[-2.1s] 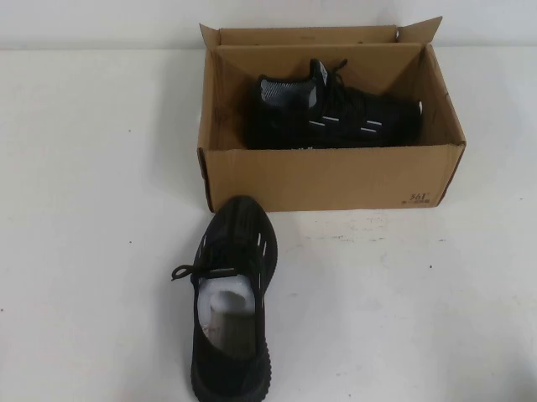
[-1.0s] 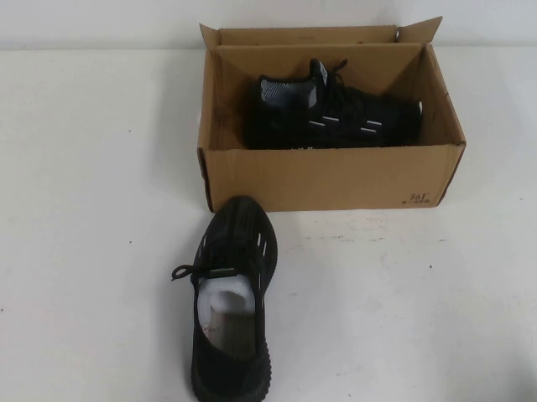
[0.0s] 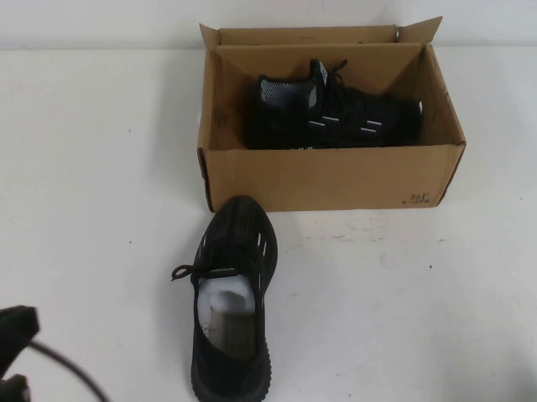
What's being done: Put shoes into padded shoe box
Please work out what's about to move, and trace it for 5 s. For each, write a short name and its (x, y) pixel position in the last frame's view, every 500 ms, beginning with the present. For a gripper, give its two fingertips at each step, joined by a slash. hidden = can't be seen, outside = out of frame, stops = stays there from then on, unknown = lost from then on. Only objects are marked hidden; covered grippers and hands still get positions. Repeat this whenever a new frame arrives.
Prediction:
robot's left gripper: (29, 318)/(29, 318) (132, 276)/(132, 276) (230, 307)/(232, 323) (228, 257)/(233, 294) (230, 255)/(233, 291) (232, 252)/(234, 286) (232, 250)/(234, 285) (232, 250)/(234, 285) (234, 255)/(237, 290) (231, 252)/(235, 284) (234, 266)/(236, 287)

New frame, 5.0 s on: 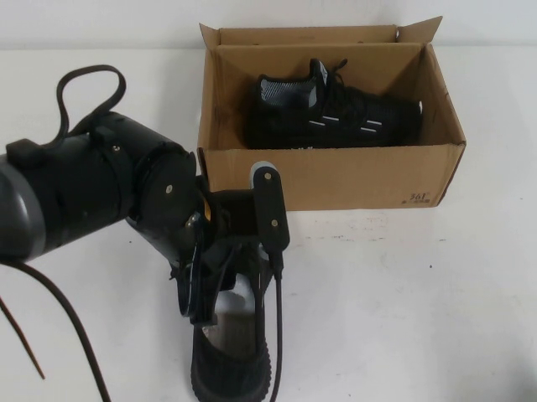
black knit sneaker: (232, 300) (232, 300) (256, 245) (280, 190) (301, 147) (320, 121) (335, 101) (334, 102) (329, 103) (324, 123) (345, 118)
robot's left gripper: (234, 266)/(236, 287) (233, 276)/(234, 278) (234, 248)/(234, 249) (250, 143)/(251, 143) (301, 94)/(301, 94) (335, 50)/(336, 50) (338, 52)/(339, 52) (340, 61)/(340, 61) (327, 47)/(328, 46) (343, 80)/(343, 80) (366, 74)/(366, 74)

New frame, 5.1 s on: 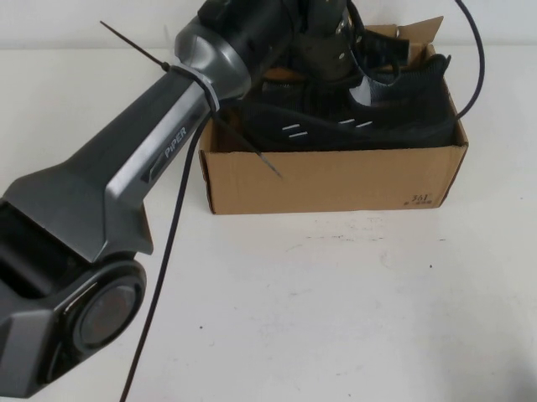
black knit sneaker: (349, 116) (353, 116) (359, 121) (359, 129) (352, 123) (348, 120) (345, 135) (351, 137) (347, 144) stops
robot's left gripper: (364, 79)/(365, 79) (369, 106)/(370, 106) (375, 90)/(376, 90) (370, 120)/(371, 120) (353, 91)/(354, 91) (358, 92)/(359, 92) (371, 112)/(372, 112) (380, 114)/(380, 114) (387, 114)/(400, 119) (365, 75)/(391, 85) (328, 59)/(328, 59)

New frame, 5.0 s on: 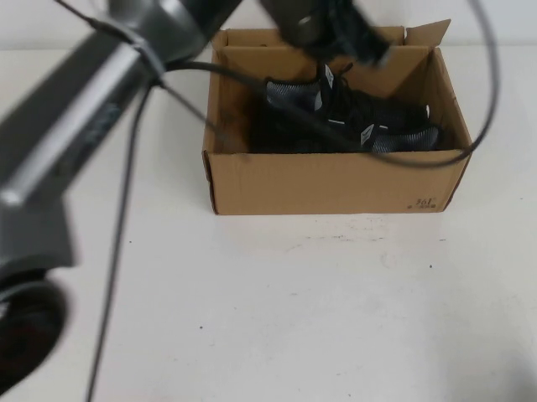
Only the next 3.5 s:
robot's left gripper: (338, 51)/(338, 51) (214, 131)/(214, 131) (73, 181)/(73, 181) (63, 191)/(63, 191) (5, 213)/(5, 213) outside outside outside

